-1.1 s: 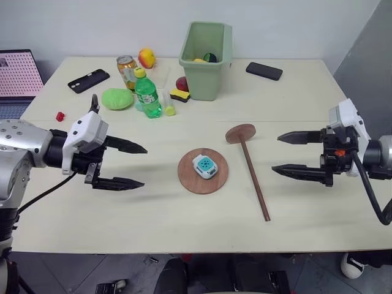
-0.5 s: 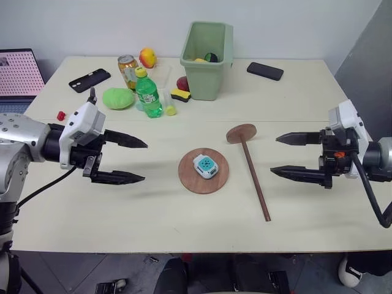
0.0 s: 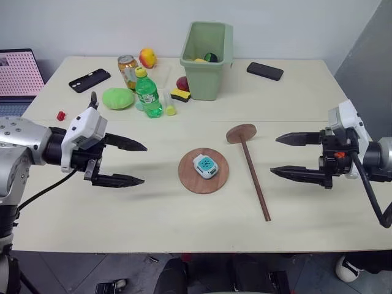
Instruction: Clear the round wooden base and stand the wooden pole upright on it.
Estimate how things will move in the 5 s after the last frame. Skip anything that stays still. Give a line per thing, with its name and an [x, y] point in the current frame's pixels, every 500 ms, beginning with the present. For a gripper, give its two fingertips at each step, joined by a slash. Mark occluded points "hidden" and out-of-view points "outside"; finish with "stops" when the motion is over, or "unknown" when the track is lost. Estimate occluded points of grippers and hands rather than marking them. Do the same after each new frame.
white and teal plug adapter: [205, 166] [205, 166] [205, 166] [205, 165] [176, 144] [125, 124] [106, 126] [104, 130] hidden hidden hidden
wooden pole with disc top: [249, 161] [249, 161] [249, 161] [249, 161] [249, 161] [249, 161] [249, 161] [249, 161] [249, 161] [248, 160] [242, 142]
left gripper: [148, 150]/[145, 181] [187, 153]/[181, 182] [216, 149]/[203, 173] [213, 157]/[203, 176] [182, 137]/[181, 156] [130, 119]/[136, 131] [102, 106]/[109, 120] [102, 103]/[109, 126] [160, 149]/[157, 180] [184, 149]/[175, 182] [181, 145]/[175, 177]
right gripper: [276, 140]/[270, 169] [270, 141]/[265, 172] [258, 148]/[257, 183] [260, 147]/[256, 182] [256, 145]/[251, 179] [252, 143]/[246, 175] [252, 141]/[245, 172] [255, 144]/[247, 172] [262, 156]/[251, 174] [256, 157]/[245, 169] [244, 147]/[238, 154]

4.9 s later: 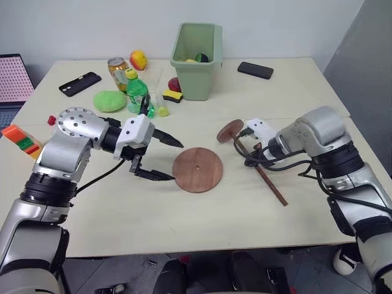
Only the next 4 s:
wooden pole with disc top: [247, 154] [222, 93] [201, 87] [194, 102] [190, 113] [195, 116] stops
left gripper: [184, 146]/[176, 178] [172, 141]/[171, 171] [165, 144]/[165, 174] [163, 151]/[162, 181] [162, 155]/[160, 184] stops
right gripper: [251, 156]/[245, 162] [216, 114]/[212, 118] [194, 110]/[190, 115] [187, 121]/[183, 126] [184, 128]/[180, 133] [188, 130]/[184, 135] [189, 131]/[185, 136] [190, 133]/[185, 139] [194, 135]/[186, 144]

